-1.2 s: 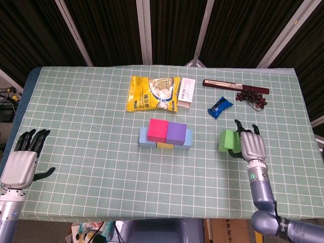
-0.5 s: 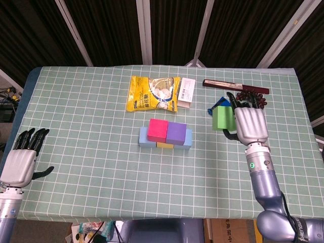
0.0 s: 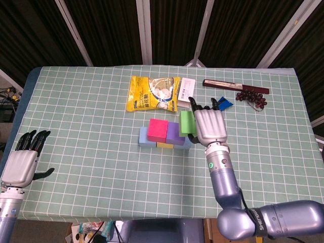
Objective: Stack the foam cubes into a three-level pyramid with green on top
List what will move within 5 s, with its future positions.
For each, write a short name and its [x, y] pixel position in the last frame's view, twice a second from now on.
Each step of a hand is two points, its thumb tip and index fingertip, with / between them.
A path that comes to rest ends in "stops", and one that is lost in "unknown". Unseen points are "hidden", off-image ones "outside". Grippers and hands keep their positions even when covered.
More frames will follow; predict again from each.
green foam cube: [190, 124] [178, 120] [176, 121] [169, 124] [164, 126] [165, 125] stops
right robot hand: [189, 135]/[190, 98] [176, 131]/[176, 94] [174, 133]/[177, 95] [167, 133]/[173, 98] [162, 136]/[168, 102] [162, 135]/[168, 101] [163, 134]/[169, 101] stops

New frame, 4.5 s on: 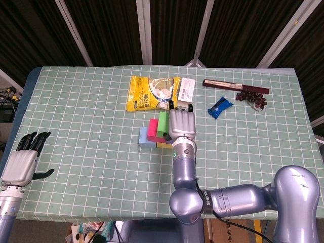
left robot hand: [54, 170]/[50, 133] [54, 170]/[50, 133] [54, 170]/[50, 133] [53, 171]/[50, 133] [53, 171]/[50, 134] [54, 171]/[51, 134] [54, 171]/[51, 134] [53, 171]/[51, 134] [53, 171]/[50, 134] [52, 171]/[47, 134] [48, 173]/[42, 137]
right robot hand: [165, 134]/[171, 101] [165, 135]/[171, 101] [164, 135]/[170, 102] [164, 135]/[169, 102] [164, 134]/[170, 101] [164, 134]/[170, 101] [164, 134]/[170, 101] [162, 140]/[166, 104] [165, 145]/[166, 106] [192, 148]/[194, 108] [240, 166]/[246, 127]

